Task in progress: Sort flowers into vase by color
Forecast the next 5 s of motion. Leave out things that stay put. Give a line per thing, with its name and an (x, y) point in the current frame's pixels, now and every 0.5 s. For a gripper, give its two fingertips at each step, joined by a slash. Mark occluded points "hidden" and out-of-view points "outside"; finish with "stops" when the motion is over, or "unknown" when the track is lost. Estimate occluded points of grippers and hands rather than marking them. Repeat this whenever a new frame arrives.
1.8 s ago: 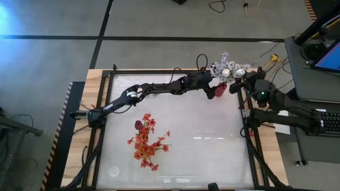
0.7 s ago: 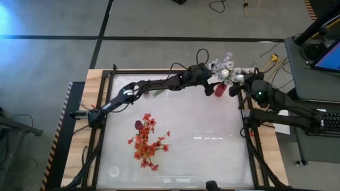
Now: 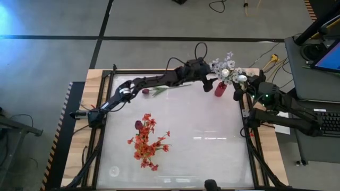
robot's left gripper: (215, 67)/(219, 77) (214, 65)/(217, 74) (210, 61)/(213, 72) (196, 57)/(198, 69) (163, 60)/(164, 71) (167, 64)/(168, 74) (166, 67)/(167, 77) (168, 67)/(168, 78) (161, 68)/(162, 78) (149, 68)/(152, 78) (147, 68)/(150, 78)
robot's right gripper: (229, 83)/(239, 76) (232, 80)/(241, 74) (237, 78)/(245, 74) (238, 76)/(247, 70) (239, 76)/(247, 70) (238, 74)/(246, 67) (229, 68)/(238, 60) (223, 63)/(232, 53) (214, 62)/(223, 51) (202, 65)/(209, 53) (193, 71)/(200, 58)

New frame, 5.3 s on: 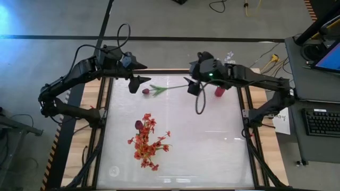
robot's left gripper: (147, 68)/(150, 78) (147, 68)/(150, 79) (147, 69)/(150, 79) (146, 70)/(149, 80) (147, 71)/(150, 81) (147, 70)/(150, 80) (148, 69)/(151, 79) (148, 69)/(151, 79) (147, 61)/(152, 72) (146, 58)/(150, 69) (135, 45)/(141, 56)
robot's right gripper: (186, 77)/(191, 64) (177, 85)/(179, 72) (169, 95)/(169, 83) (166, 94)/(166, 83) (165, 93)/(166, 82) (162, 96)/(163, 85) (162, 92)/(164, 82) (162, 94)/(163, 84) (162, 92)/(163, 83) (162, 91)/(162, 88) (162, 88)/(162, 88)

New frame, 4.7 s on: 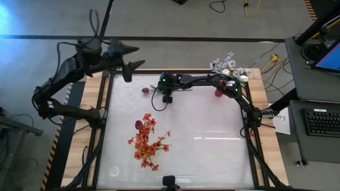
dark red tulip: (162, 90) (159, 86) (157, 74) (161, 82) (163, 92) (162, 95) (162, 95) (161, 94) (156, 90) (146, 91) (122, 103)
robot's left gripper: (140, 50)/(145, 61) (134, 45)/(139, 57) (134, 51)/(139, 63) (129, 64)/(133, 75) (135, 76)/(137, 85) (149, 86)/(148, 100) (163, 88)/(162, 103) (167, 88)/(167, 96) (167, 92)/(167, 92) (151, 94)/(151, 94) (127, 105)/(127, 105)
robot's right gripper: (162, 90)/(162, 88) (161, 86)/(161, 86) (157, 76)/(157, 76) (161, 81)/(161, 81) (169, 98)/(169, 98) (167, 98)/(167, 98) (167, 97)/(167, 97) (167, 97)/(167, 97) (167, 98)/(167, 93) (168, 102)/(168, 93) (168, 106)/(168, 97)

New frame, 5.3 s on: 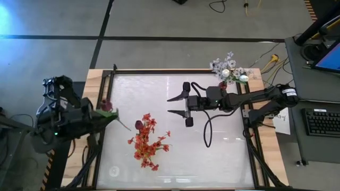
dark red tulip: (110, 114) (116, 122) (121, 130) (126, 136) (130, 141) (132, 145) (133, 142) (133, 141) stops
robot's left gripper: (117, 113)/(117, 113) (116, 128)/(116, 128) (123, 135)/(123, 135) (129, 134)/(129, 134) (132, 141)/(132, 141) (135, 145)/(135, 145) (136, 142)/(137, 145) (131, 139)/(133, 147) (124, 126)/(126, 133) (124, 129)/(124, 129) (125, 132)/(125, 132)
robot's right gripper: (169, 109)/(168, 101) (171, 118)/(170, 109) (173, 122)/(172, 113) (173, 121)/(172, 112) (173, 122)/(172, 113) (173, 122)/(172, 113) (173, 124)/(172, 115) (177, 125)/(176, 116) (185, 128)/(184, 119) (199, 133)/(197, 124) (209, 133)/(207, 124)

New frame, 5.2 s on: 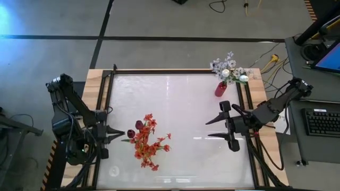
robot's left gripper: (125, 133)/(125, 133) (126, 139)/(126, 139) (132, 141)/(132, 141) (136, 132)/(136, 132) (135, 121)/(135, 121) (132, 115)/(132, 115) (131, 114)/(131, 114) (131, 113)/(131, 113) (131, 111)/(131, 111) (130, 105)/(130, 105) (130, 106)/(130, 106)
robot's right gripper: (209, 134)/(207, 124) (213, 134)/(210, 124) (217, 131)/(214, 122) (216, 129)/(214, 120) (211, 119)/(210, 111) (214, 113)/(213, 105) (220, 113)/(219, 105) (224, 110)/(224, 102) (221, 109)/(221, 102) (216, 109)/(217, 102) (216, 107)/(218, 101)

